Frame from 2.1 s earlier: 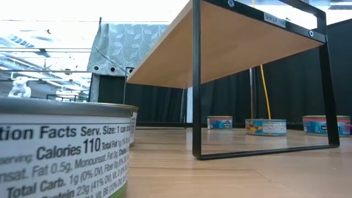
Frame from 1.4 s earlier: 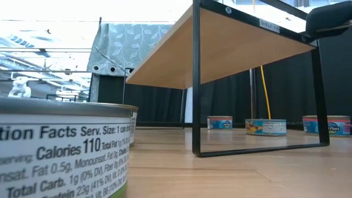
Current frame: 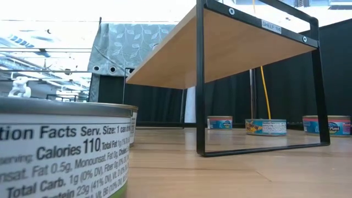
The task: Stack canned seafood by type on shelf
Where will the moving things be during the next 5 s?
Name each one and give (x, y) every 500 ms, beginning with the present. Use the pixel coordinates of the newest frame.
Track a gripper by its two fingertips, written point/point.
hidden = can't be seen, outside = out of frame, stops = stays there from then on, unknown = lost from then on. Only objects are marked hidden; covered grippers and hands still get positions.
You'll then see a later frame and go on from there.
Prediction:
white-label seafood can: hidden (168, 1) (163, 8) (162, 11) (165, 20) (164, 34) (166, 41) stops
robot's right gripper: outside outside (166, 9)/(168, 17) (166, 8)/(168, 17) (169, 19)/(171, 27) (168, 34)/(170, 41) (169, 34)/(172, 45) (165, 35)/(170, 48) (165, 27)/(171, 39) outside outside

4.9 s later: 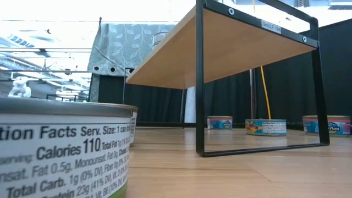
white and green seafood can: (47, 157) (47, 157) (47, 157) (47, 156) (44, 147) (36, 124) (28, 108) (22, 99) stops
robot's left gripper: outside outside outside outside outside outside outside (22, 51)/(21, 51) outside (3, 57)/outside (2, 100)/(19, 51)

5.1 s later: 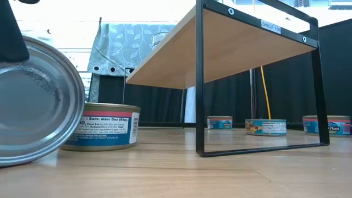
white and green seafood can: (22, 100) (14, 79) (8, 65) hidden hidden hidden hidden (167, 22) (167, 24) (167, 28) (166, 30)
robot's left gripper: (2, 105)/(17, 62) outside outside outside outside (170, 13)/(168, 17) (167, 19)/(165, 23) (165, 24)/(163, 27) (166, 24)/(163, 29) (166, 29)/(163, 33) (162, 28)/(159, 31)
robot's right gripper: outside outside outside outside outside (257, 0)/outside (256, 8)/(252, 7) stops

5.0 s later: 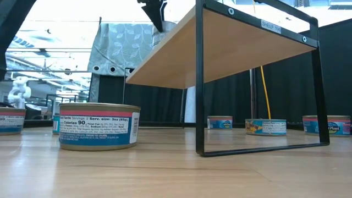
robot's left gripper: (162, 28)/(159, 31) (161, 16)/(159, 17) outside outside outside (105, 3)/(102, 7) (101, 34)/(97, 30) (77, 82)/(78, 82) (56, 111)/(56, 111) (58, 112)/(58, 112) (61, 111)/(61, 111)
robot's right gripper: (256, 9)/(252, 7) (256, 9)/(253, 8) (257, 10)/(254, 8) outside (269, 1)/(268, 2) (273, 8)/(273, 8) (274, 30)/(274, 30) stops

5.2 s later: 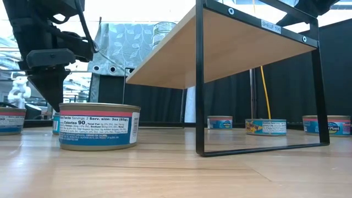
teal seafood can: (74, 125) (72, 125) (71, 125) (69, 124) (68, 122) (59, 119) (52, 112) (51, 110) (51, 110) (51, 110) (45, 110)
robot's left gripper: (60, 111)/(60, 111) (59, 111)/(59, 111) (56, 116)/(56, 116) (58, 110)/(58, 110) (47, 117)/(47, 117) (34, 118)/(34, 118) (28, 134)/(28, 134) (42, 62)/(41, 60) (71, 69)/(49, 65) (70, 90)/(35, 93) (59, 104)/(42, 104)

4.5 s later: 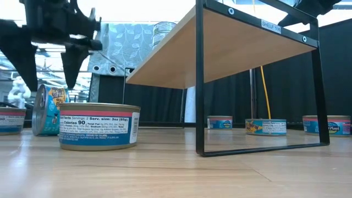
teal seafood can: (51, 110) (45, 110) (114, 23) (181, 6) hidden hidden hidden hidden hidden hidden hidden
robot's left gripper: (70, 90)/(35, 93) (59, 104)/(42, 104) (124, 19)/(116, 12) (180, 9)/(187, 0) (187, 37)/(195, 28) (178, 51)/(190, 41) (164, 58)/(183, 46) (162, 41)/(180, 31) (186, 45)/(203, 41) (180, 47)/(188, 47) (177, 38)/(185, 38)
robot's right gripper: (278, 30)/(278, 30) (278, 30)/(278, 30) (274, 24)/(274, 24) (269, 9)/(269, 9) (273, 11)/(273, 11) (274, 10)/(274, 10) (281, 4)/(281, 4) (280, 15)/(280, 15) (227, 22)/(227, 22) (224, 43)/(224, 43) (206, 59)/(206, 59)

